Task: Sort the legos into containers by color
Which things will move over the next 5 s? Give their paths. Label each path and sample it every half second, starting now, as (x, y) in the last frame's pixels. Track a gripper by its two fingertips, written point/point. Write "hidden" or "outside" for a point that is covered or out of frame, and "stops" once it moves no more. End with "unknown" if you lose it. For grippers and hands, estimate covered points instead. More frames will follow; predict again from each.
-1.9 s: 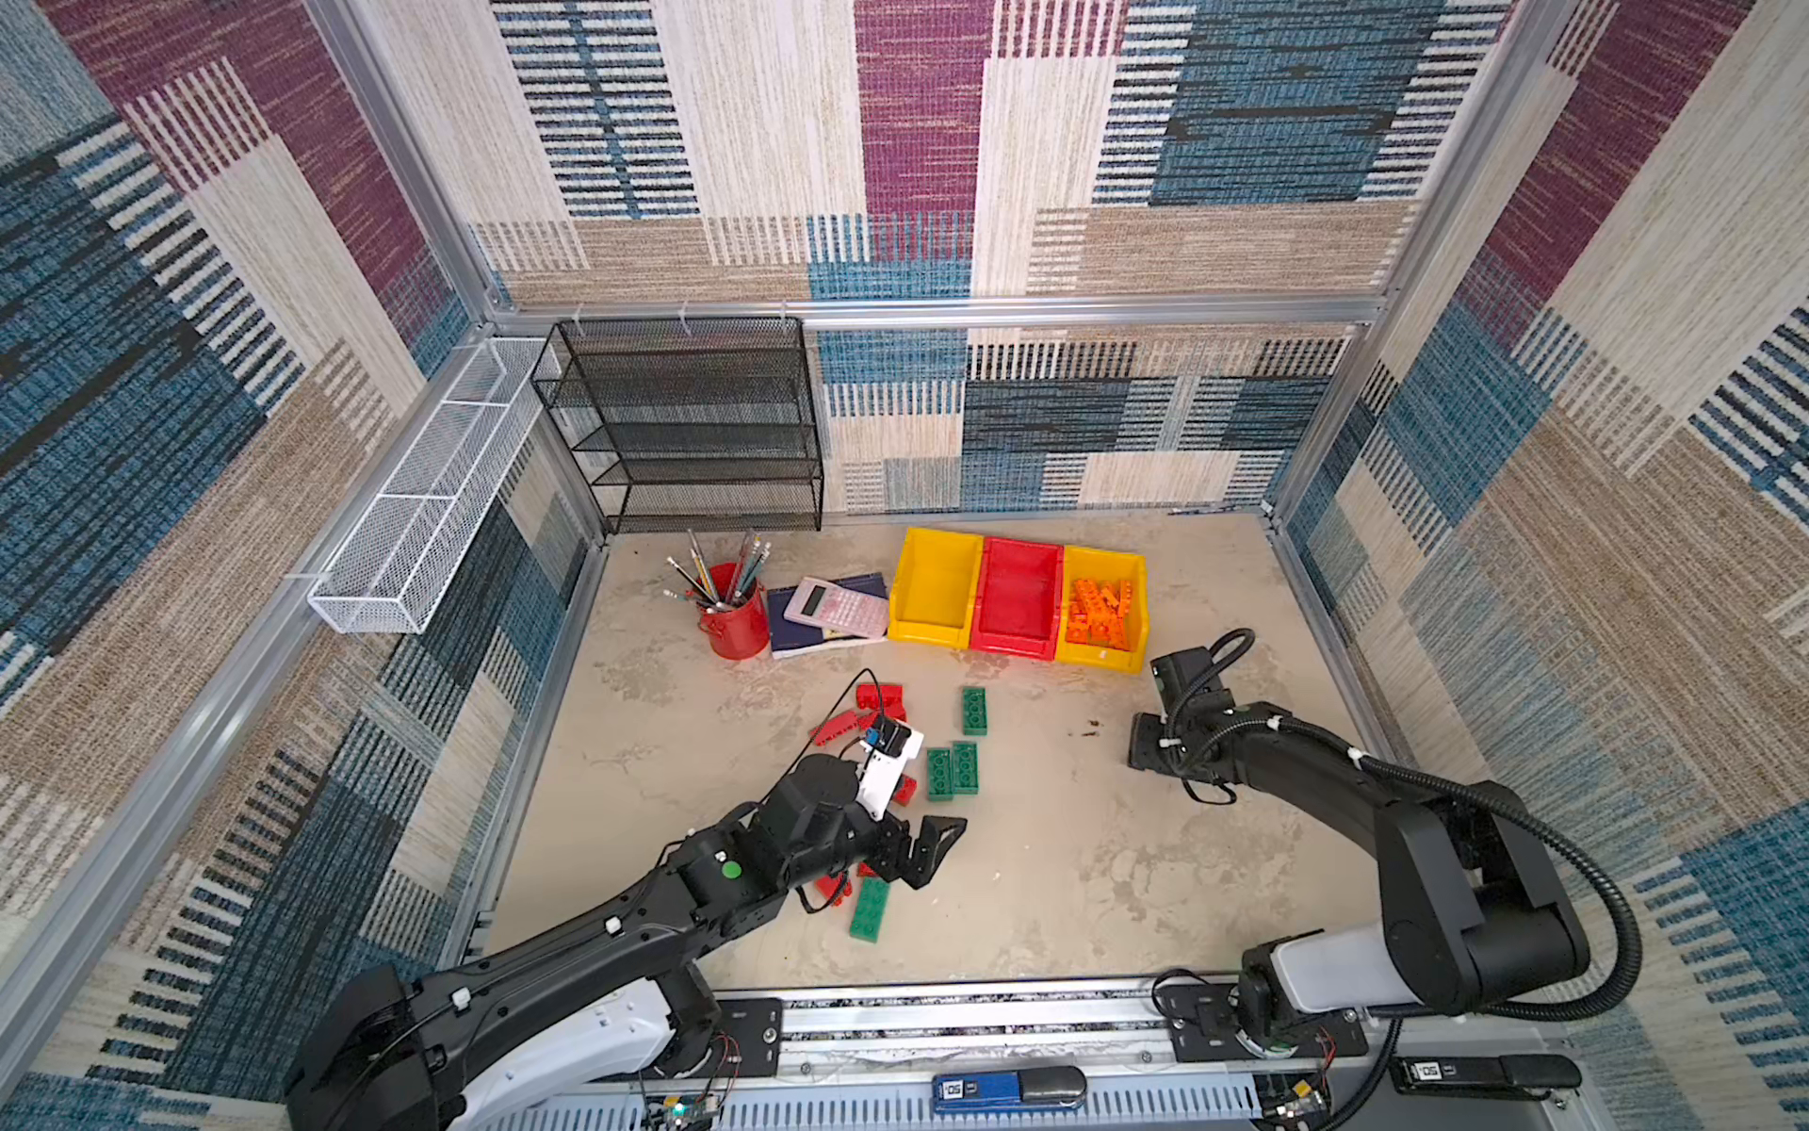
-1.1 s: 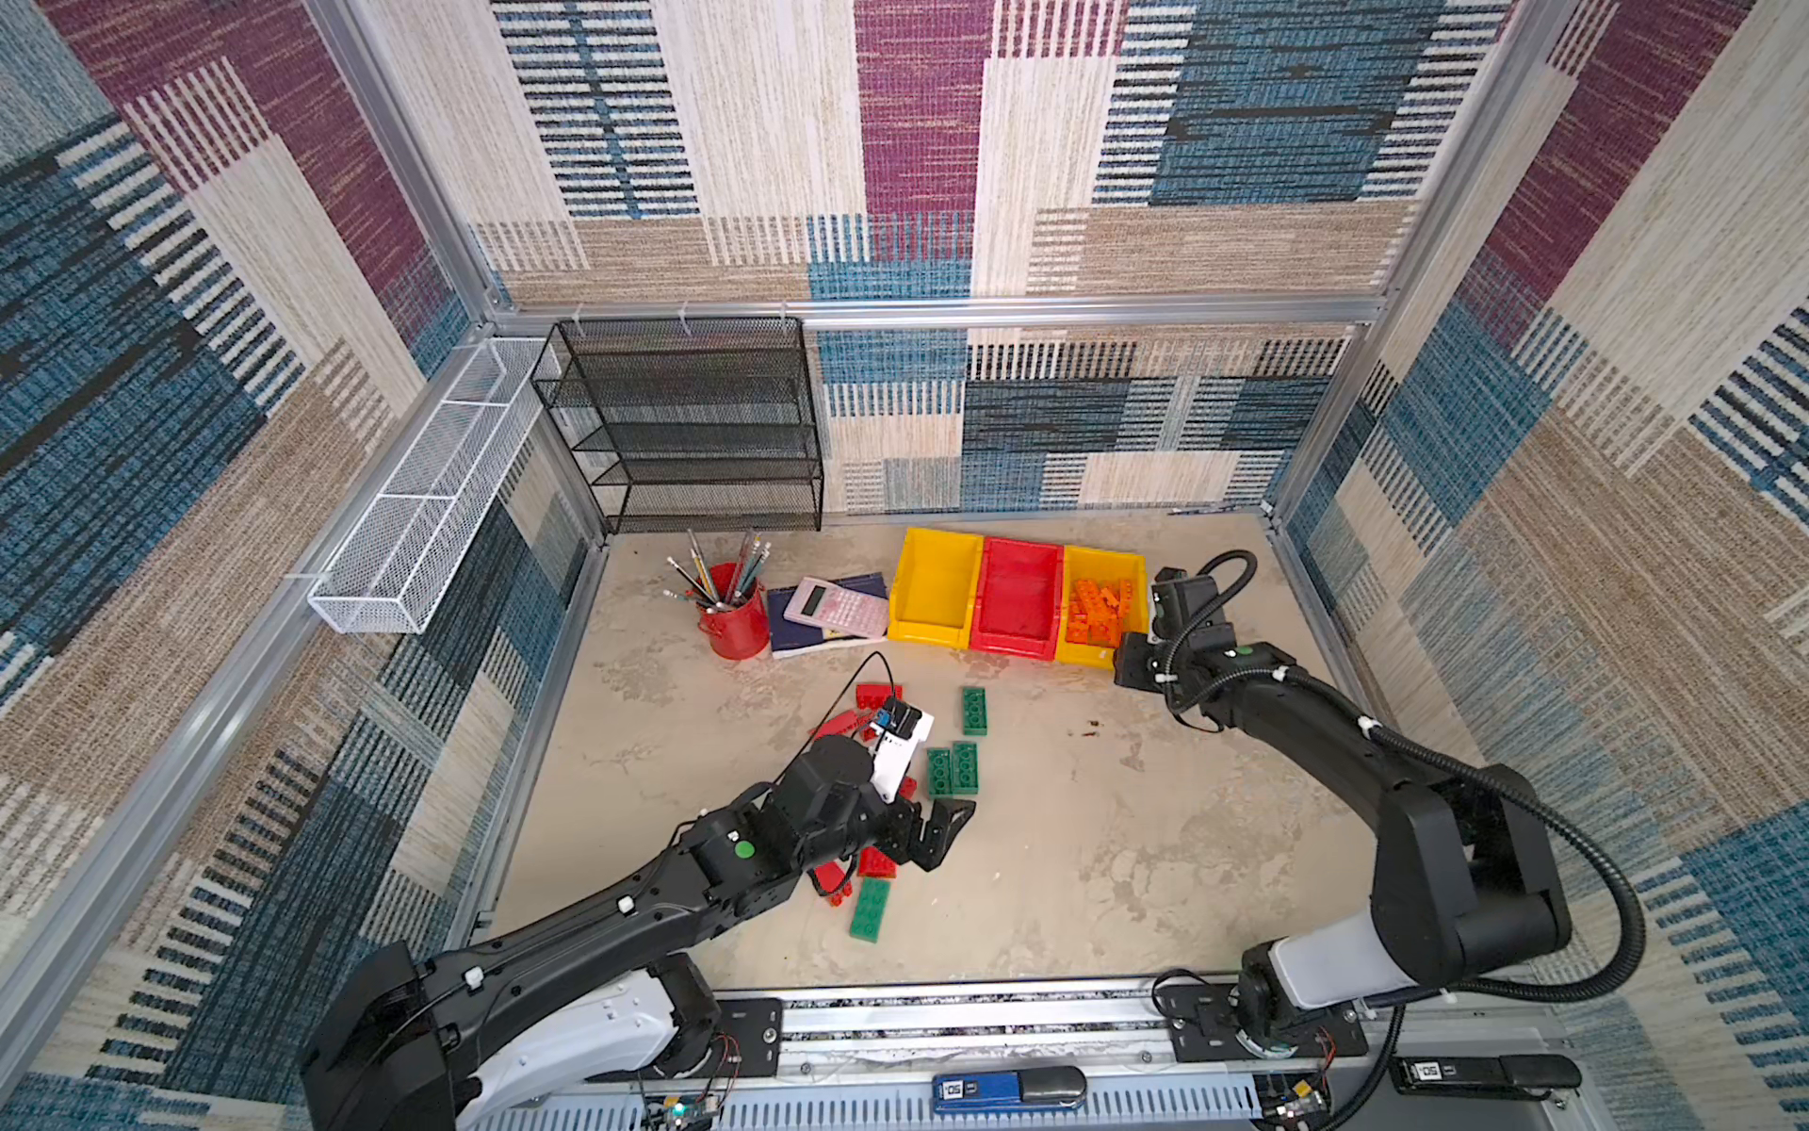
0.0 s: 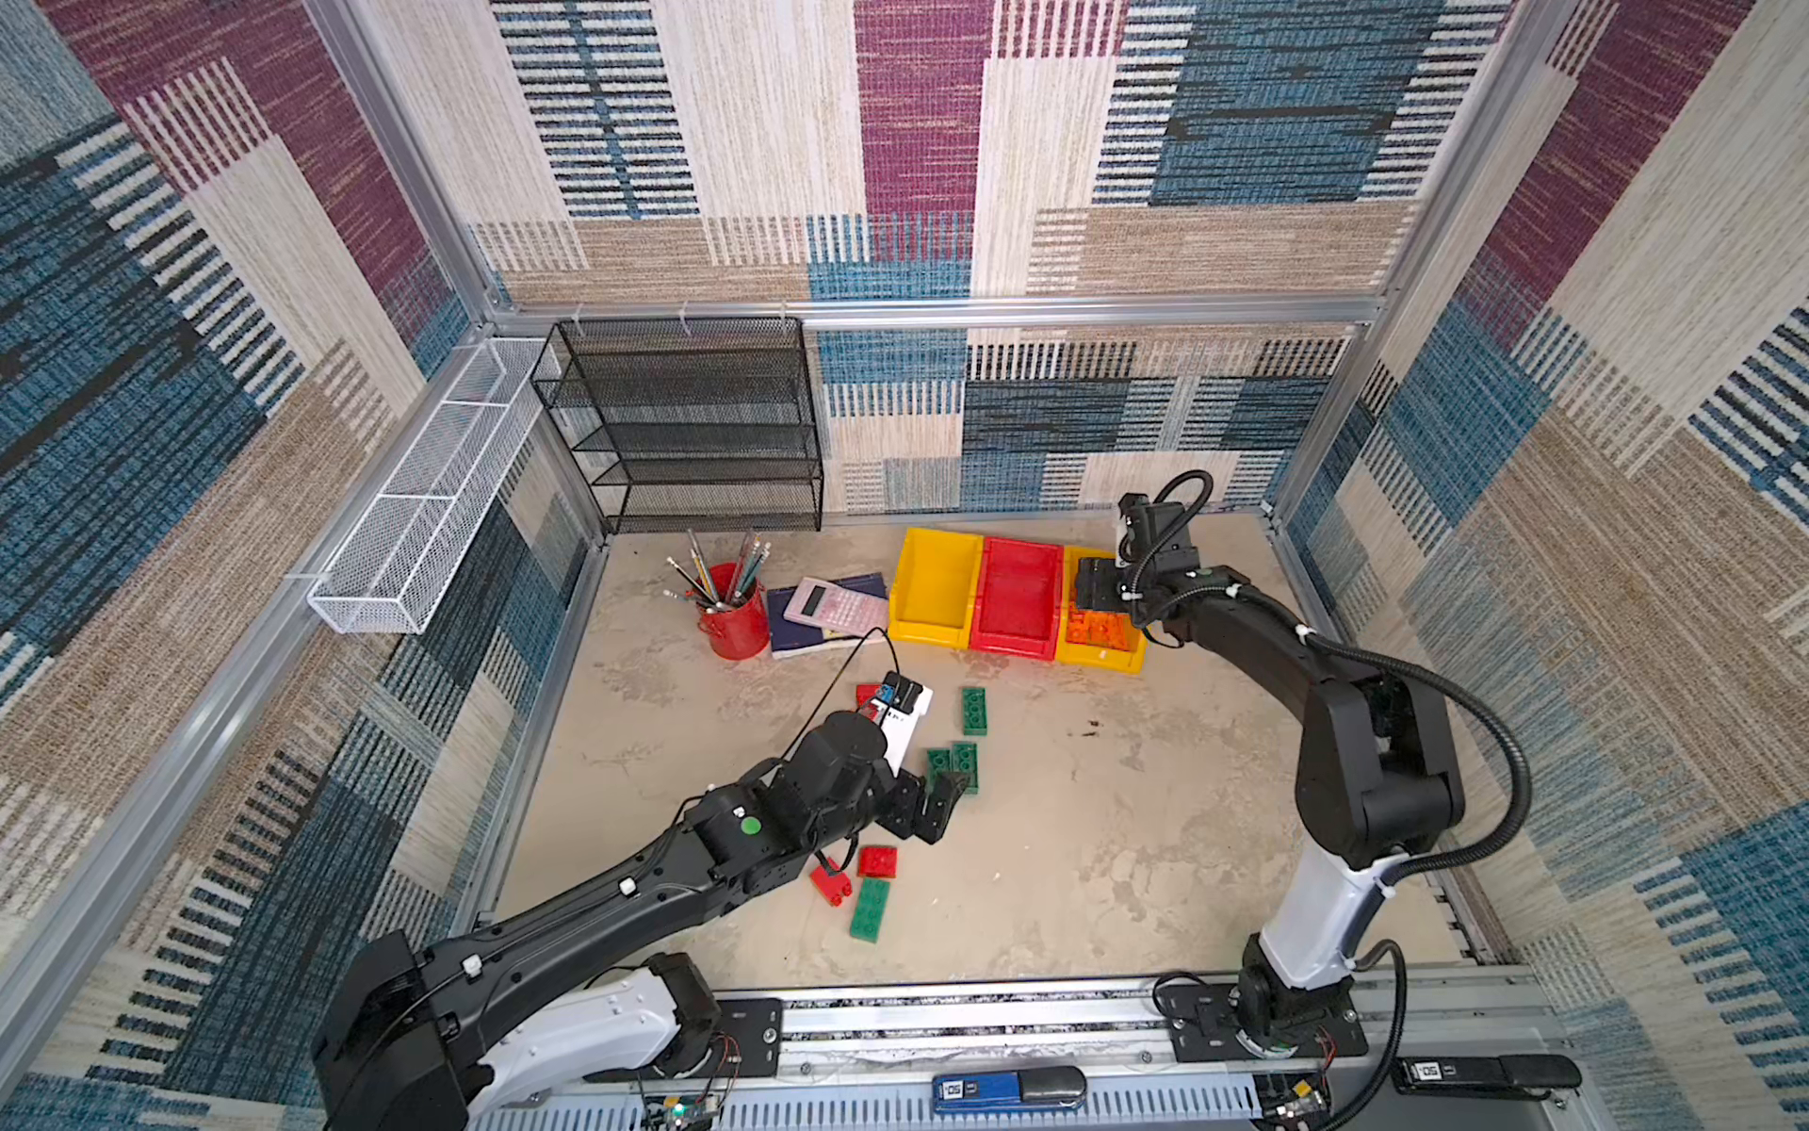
red rectangular lego brick: (879, 696) (879, 696) hidden hidden hidden hidden hidden hidden hidden hidden (939, 599)
left gripper: (964, 775)/(927, 772) (922, 710)/(913, 758) (921, 672)/(915, 716) (914, 665)/(912, 704) (908, 668)/(905, 704) (897, 675)/(894, 705) (886, 676)/(883, 700) (896, 628)/(893, 653) (932, 579)/(929, 602) (947, 563)/(944, 585) (959, 538)/(954, 575)
right gripper: (1083, 571)/(1083, 608) (1063, 645)/(1077, 690) (1074, 676)/(1097, 727) (1071, 695)/(1099, 749) (1069, 692)/(1098, 747) (1068, 691)/(1097, 746) (1071, 691)/(1099, 746) (1074, 687)/(1102, 744) (1078, 676)/(1102, 731) (1077, 664)/(1100, 715) (1082, 659)/(1104, 713)

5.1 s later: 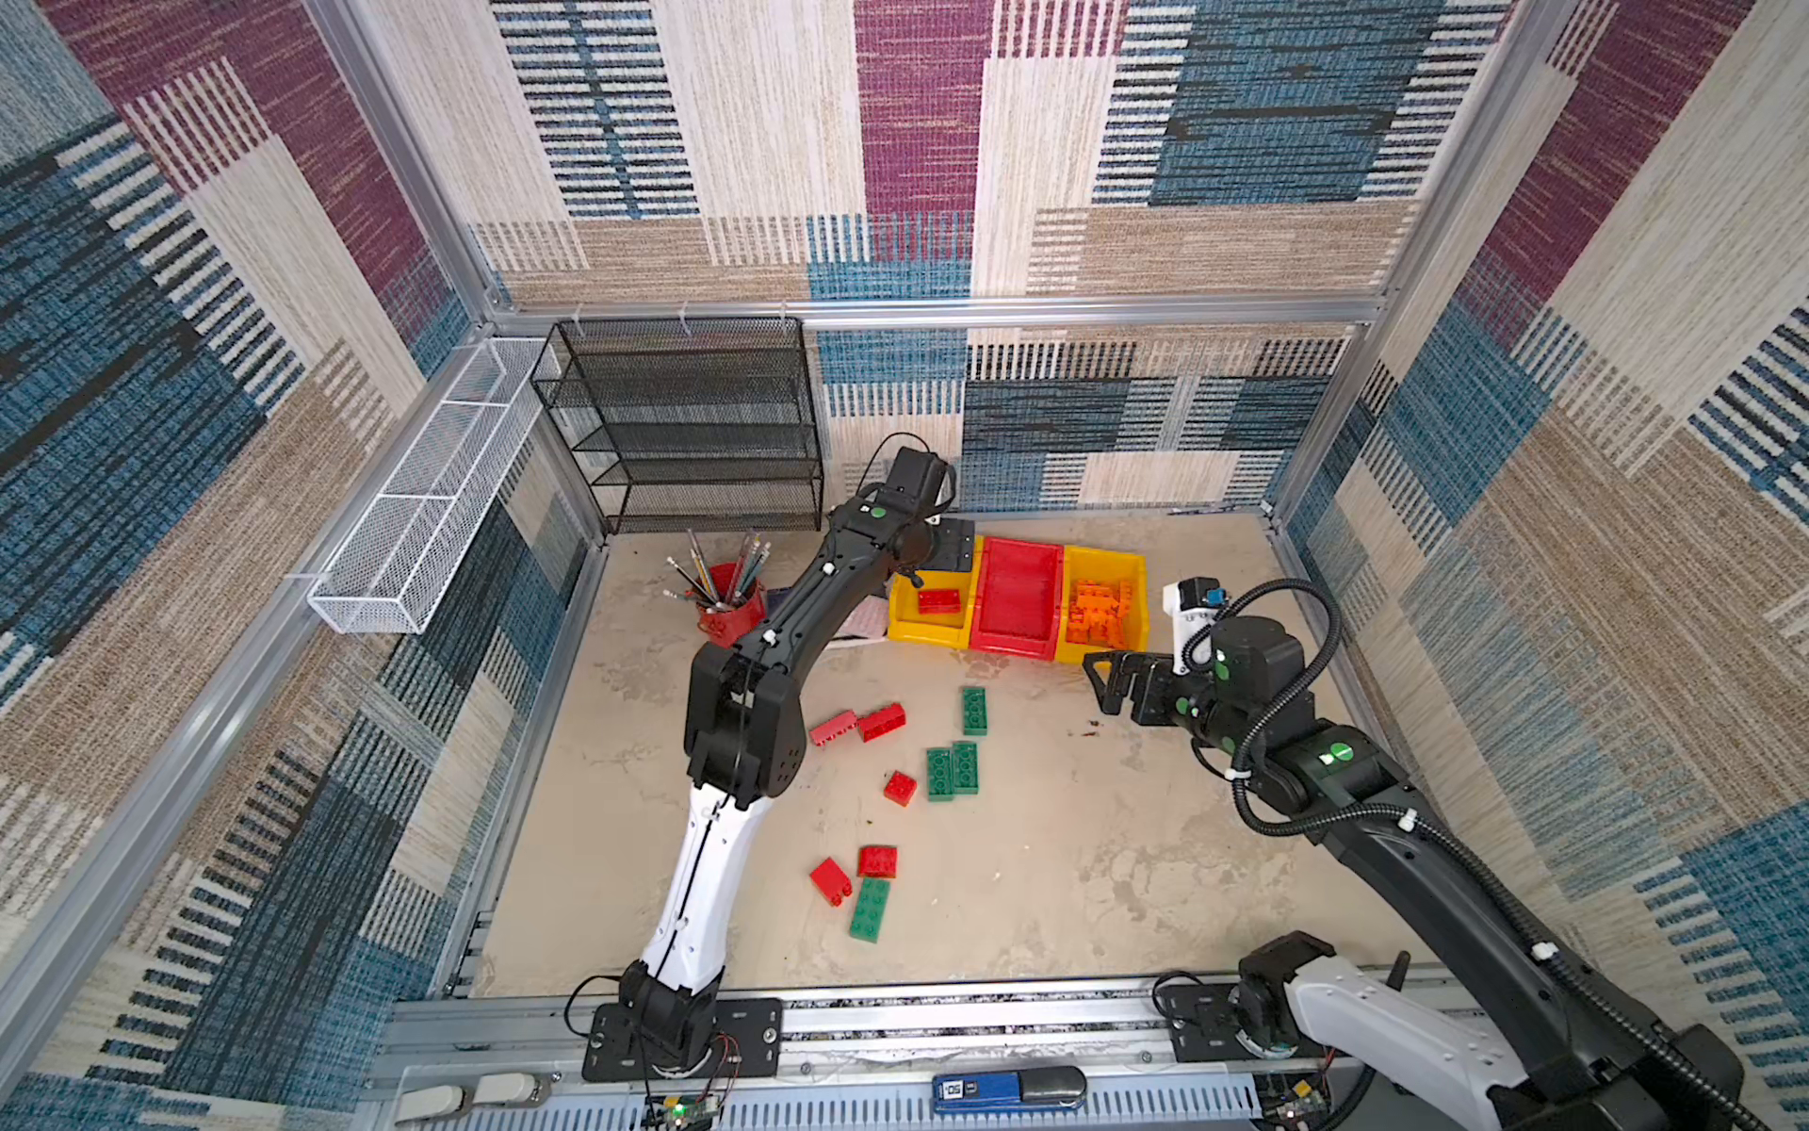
long red lego brick: (834, 727) hidden hidden hidden hidden (831, 729) (829, 716) (856, 687) (895, 651) (933, 616) (936, 614)
left gripper: (961, 534)/(955, 574) (879, 680)/(873, 728) (860, 719)/(855, 762) (862, 710)/(851, 753) (854, 713)/(842, 752) (842, 718)/(837, 744) (842, 700)/(837, 726) (873, 656)/(866, 685) (916, 603)/(905, 635) (958, 549)/(944, 586) (924, 628)/(907, 670)
right gripper: (1083, 659)/(1105, 713) (1046, 677)/(1076, 731) (1035, 689)/(1069, 746) stops

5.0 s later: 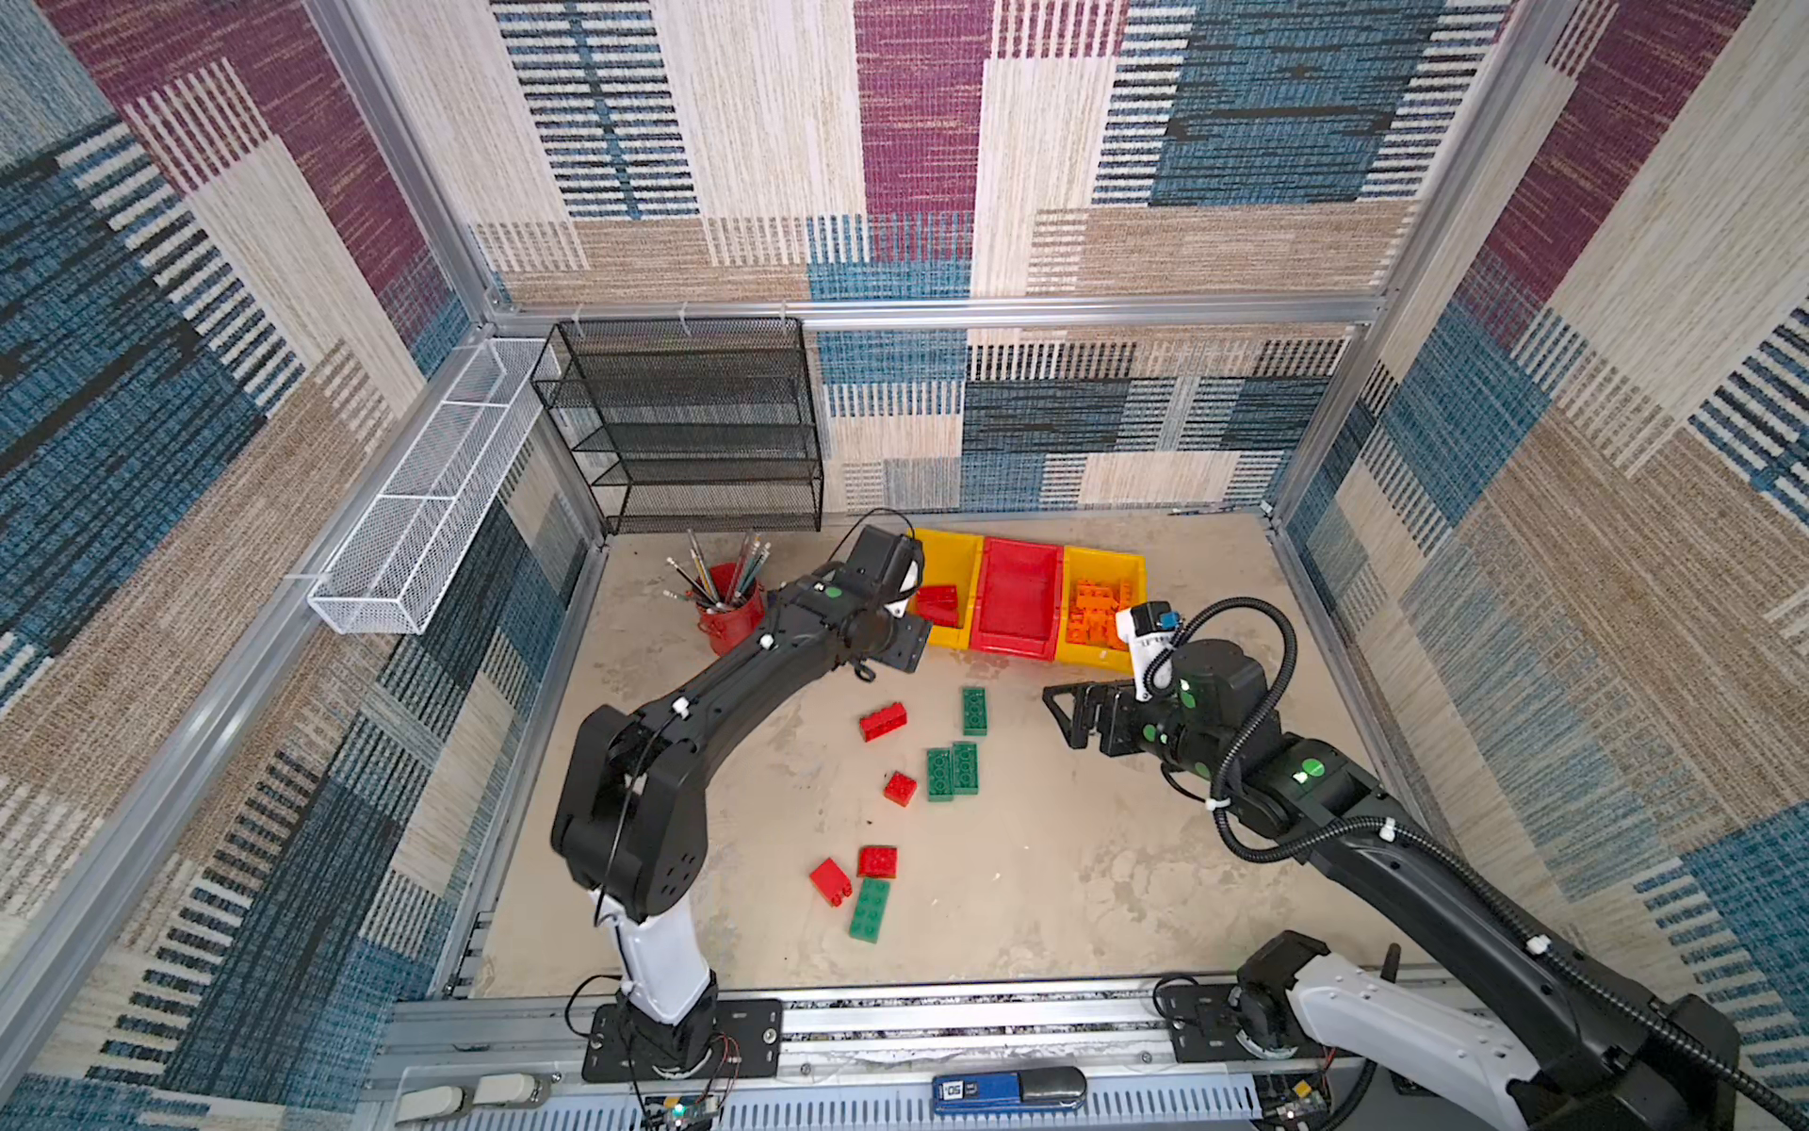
red rectangular lego brick: (882, 721) hidden hidden hidden (887, 713) hidden hidden hidden (941, 577) stops
left gripper: (924, 628)/(907, 670) (913, 727)/(893, 769) (910, 715)/(893, 755) (902, 704)/(888, 738) (902, 696)/(890, 722) (949, 590)/(935, 615) (958, 559)/(946, 589) (958, 565)/(942, 601) (913, 690)/(896, 737) (919, 762)/(903, 810) (924, 772)/(910, 820)
right gripper: (1043, 690)/(1074, 746) (1037, 710)/(1074, 766) (1040, 715)/(1077, 769) (1039, 713)/(1077, 767) (1043, 705)/(1077, 761) (1048, 696)/(1080, 755) (1051, 680)/(1077, 739) (1046, 679)/(1074, 738) (1043, 692)/(1074, 749) (1028, 722)/(1065, 776) (1023, 729)/(1060, 783)

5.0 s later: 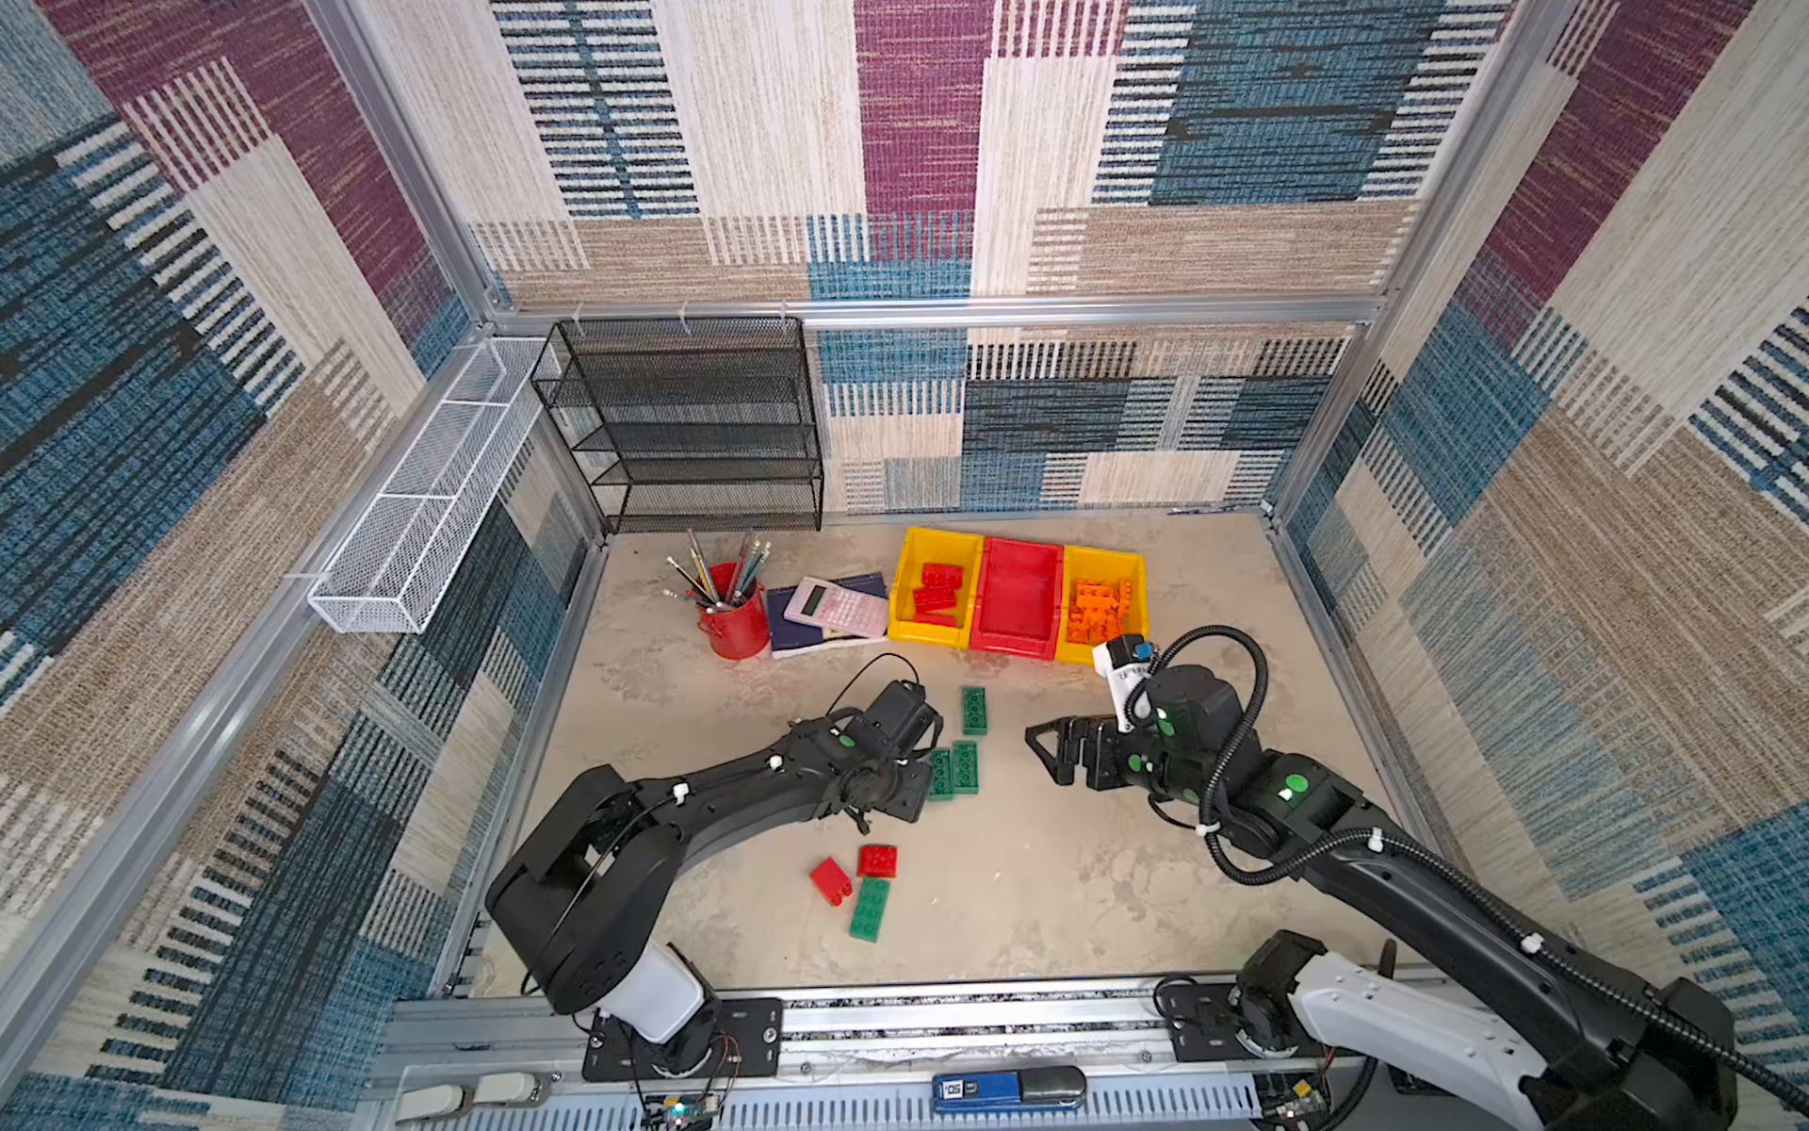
left gripper: (924, 772)/(910, 820) (922, 775)/(910, 814) (916, 780)/(907, 809) (916, 780)/(907, 809) (916, 780)/(907, 809) (933, 633)/(924, 659) (953, 574)/(941, 605) (941, 610)/(930, 652) (936, 755)/(919, 806) (920, 848)/(903, 903) (927, 864)/(910, 923)

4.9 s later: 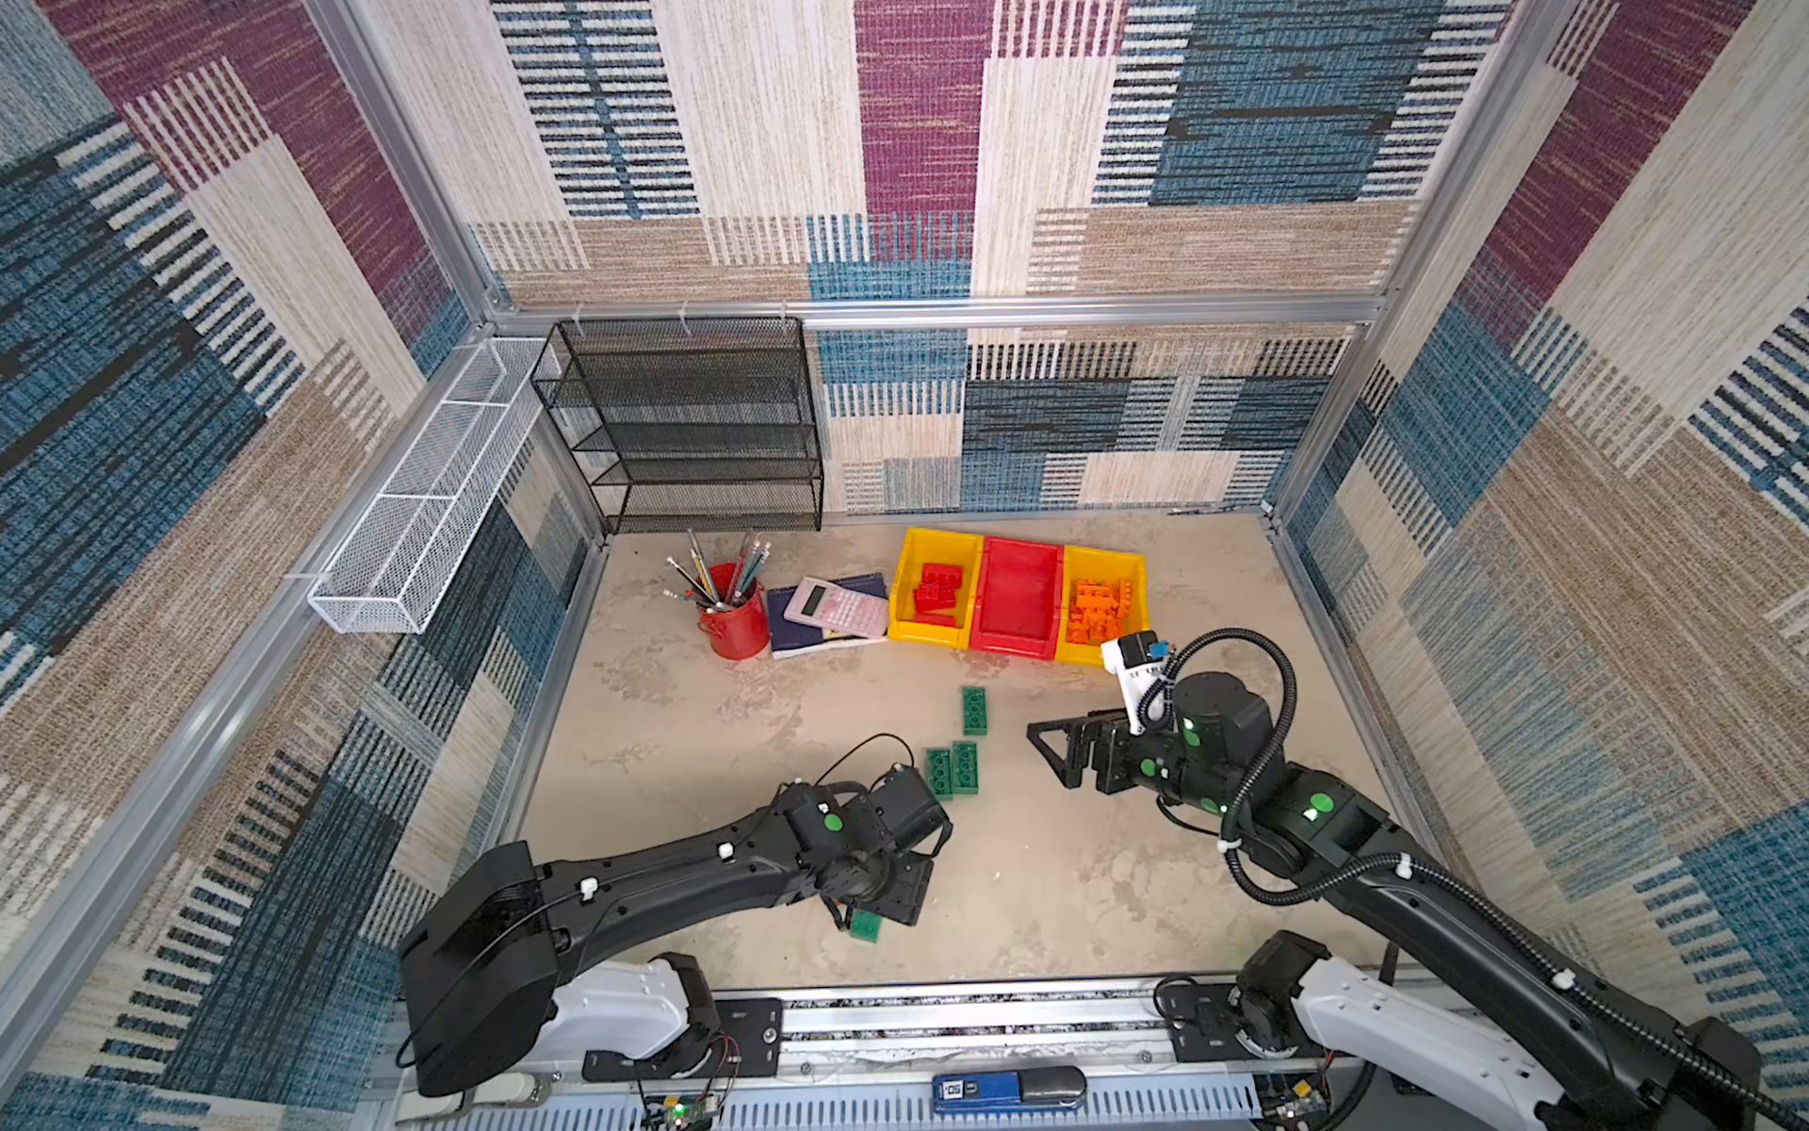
green lego brick: (868, 908) (873, 901) (876, 896) hidden hidden hidden hidden hidden (1023, 611) stops
left gripper: (927, 865)/(910, 925) (927, 857)/(912, 912) (922, 857)/(908, 907) (902, 879)/(890, 925) (919, 854)/(907, 887) (972, 714)/(961, 746) (1015, 603)/(1004, 635) (1016, 605)/(1005, 644) (1017, 607)/(1006, 652) (987, 674)/(976, 726) (985, 703)/(979, 751)
right gripper: (1026, 727)/(1068, 786) (1031, 730)/(1073, 789) (1035, 732)/(1078, 792) (1037, 732)/(1080, 795) (1048, 733)/(1089, 795) (1058, 725)/(1090, 787) (1066, 716)/(1091, 779) (1068, 708)/(1091, 770) (1070, 699)/(1091, 761) (1068, 709)/(1089, 771) (1071, 726)/(1097, 788)

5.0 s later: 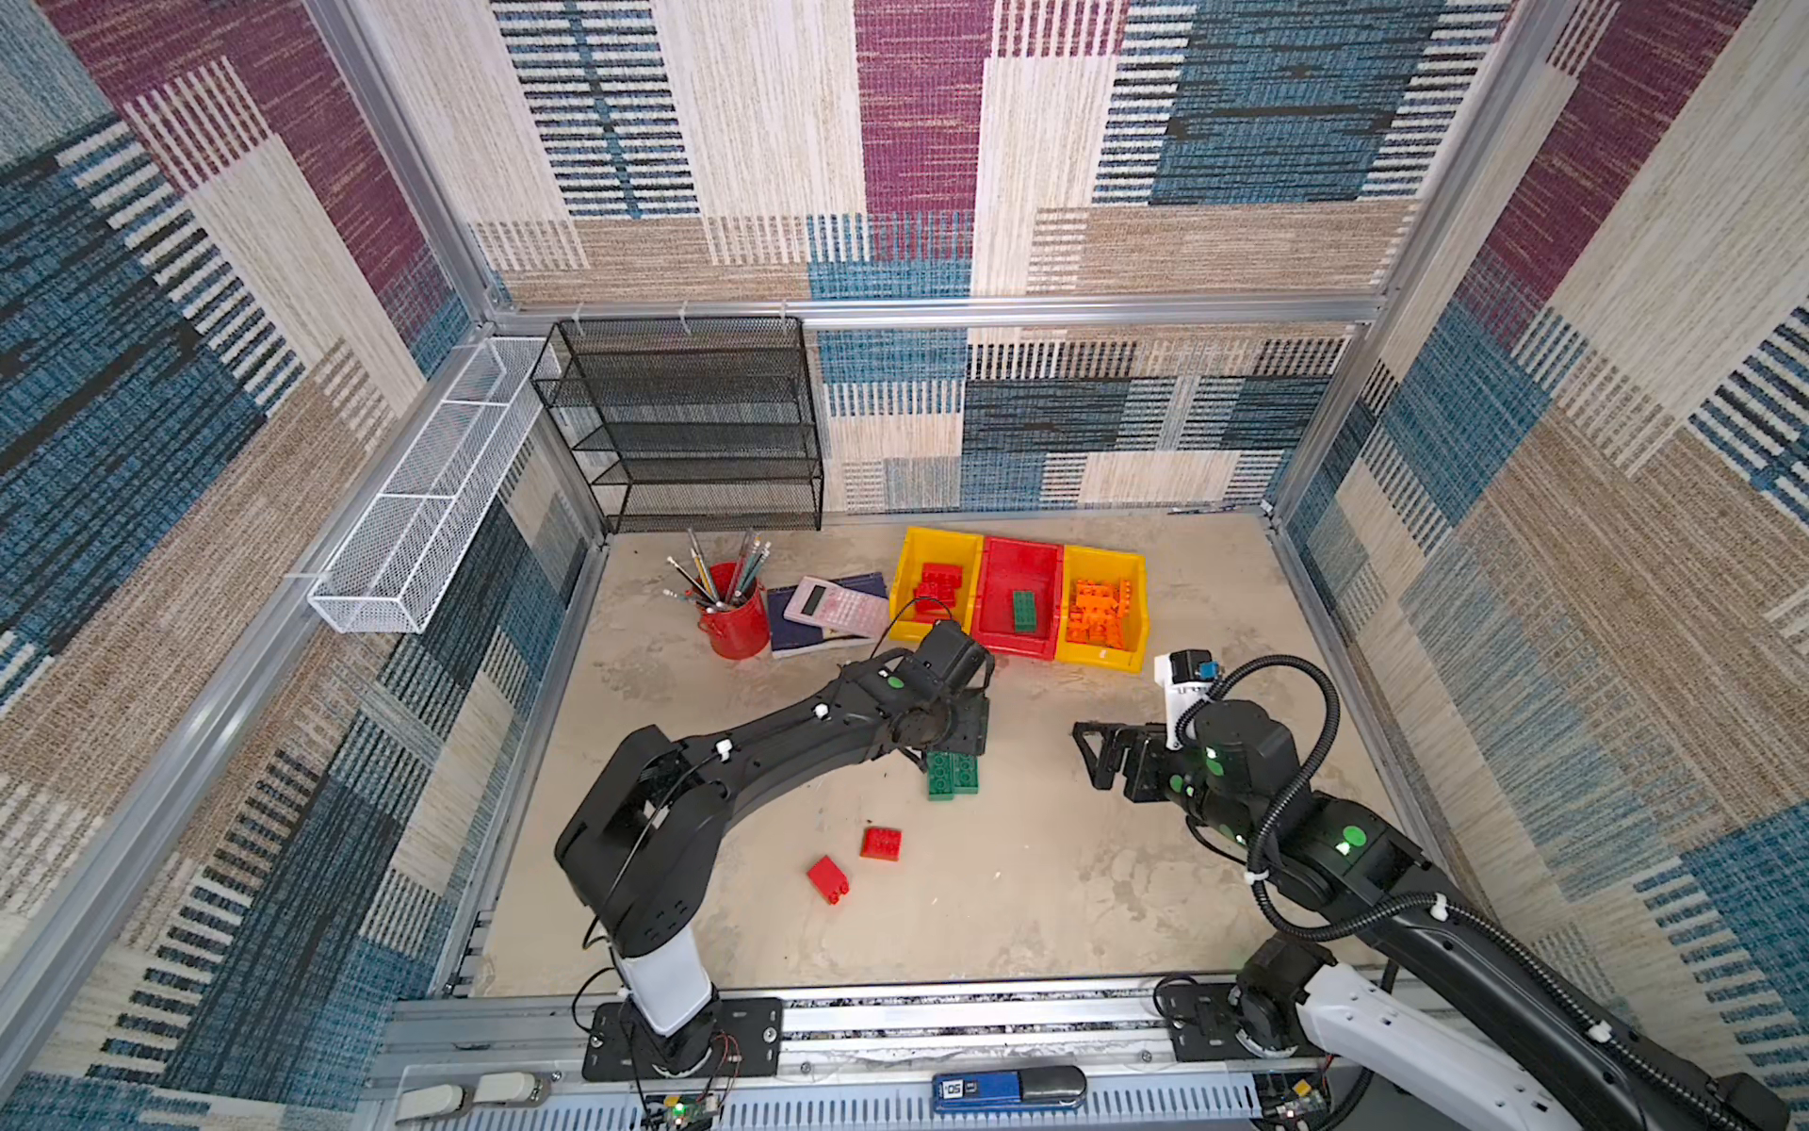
green lego brick: hidden (975, 710) (975, 702) hidden hidden (998, 619) hidden (998, 619) stops
left gripper: (984, 704)/(978, 752) (998, 696)/(986, 729) (996, 690)/(983, 718) (1007, 640)/(993, 666) (1018, 596)/(1003, 623) (1030, 587)/(1015, 622) (1031, 633)/(1018, 675) (987, 800)/(975, 843) (984, 804)/(975, 843) (970, 766)/(962, 806) (980, 759)/(970, 796)
right gripper: (1071, 727)/(1097, 789) (1071, 721)/(1097, 783) (1077, 709)/(1101, 774) (1084, 698)/(1104, 765) (1088, 691)/(1105, 759) (1090, 686)/(1105, 753) (1087, 687)/(1102, 755) (1078, 700)/(1100, 768) stops

